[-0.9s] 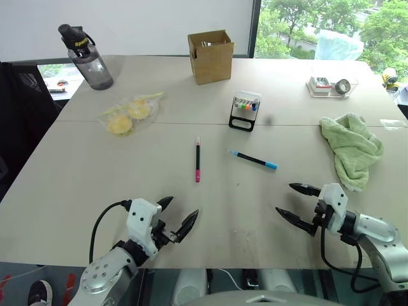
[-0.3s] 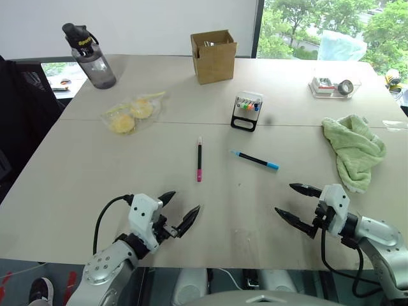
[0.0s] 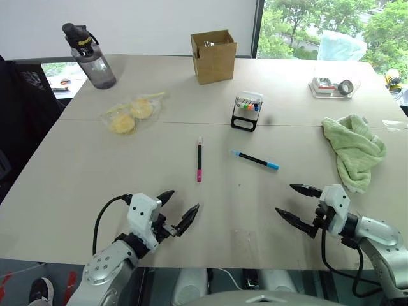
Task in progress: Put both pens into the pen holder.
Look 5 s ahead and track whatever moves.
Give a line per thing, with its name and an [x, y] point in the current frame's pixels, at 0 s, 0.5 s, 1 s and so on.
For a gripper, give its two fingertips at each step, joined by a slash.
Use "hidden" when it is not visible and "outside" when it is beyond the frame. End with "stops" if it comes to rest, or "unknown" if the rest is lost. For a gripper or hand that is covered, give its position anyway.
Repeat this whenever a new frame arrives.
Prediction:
black pen with pink end: [199, 159] [199, 159] [199, 159] [210, 159] [221, 158] [229, 164] [229, 168] [234, 144] [240, 120] [243, 107] [245, 107]
left gripper: [175, 190]/[199, 204] [173, 156]/[200, 162] [184, 167]/[210, 169] [196, 172]/[213, 175] [208, 178]/[216, 181] [215, 187]/[219, 190] [214, 191]/[218, 196] [200, 166]/[210, 174] [186, 142]/[203, 153] [179, 126]/[200, 140] [183, 127]/[203, 140]
right gripper: [289, 185]/[275, 207] [282, 173]/[270, 200] [276, 171]/[264, 199] [256, 163]/[250, 181] [237, 154]/[236, 164] [228, 153]/[230, 157] [229, 154]/[231, 157] [232, 131]/[233, 136] [235, 109]/[235, 115] [238, 92]/[235, 103] [247, 71]/[236, 101]

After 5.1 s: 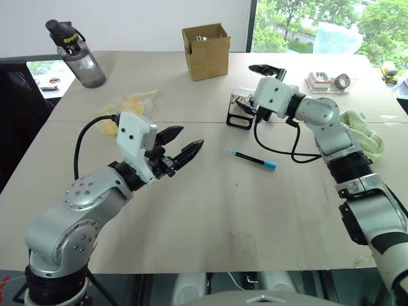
black pen with blue end: [252, 159] [252, 159] [239, 150] [218, 137] [213, 140] [220, 166] [225, 177] [223, 177] [238, 101] [235, 108] [234, 108]
left gripper: [184, 127]/[204, 140] [184, 156]/[202, 169] [189, 154]/[199, 164] [190, 129]/[191, 134] [190, 121]/[192, 125] [212, 143]/[214, 146] [225, 153]/[228, 157] [218, 148]/[230, 159] [188, 131]/[207, 142] [186, 129]/[205, 141] [183, 129]/[202, 142]
right gripper: [249, 67]/[236, 101] [265, 143]/[258, 160] [256, 156]/[253, 161] [238, 150]/[236, 156] [235, 154]/[233, 160] [235, 167]/[233, 179] [223, 169]/[220, 177] [218, 166]/[217, 173] [231, 84]/[228, 92] [228, 91]/[226, 99] [228, 92]/[226, 99]

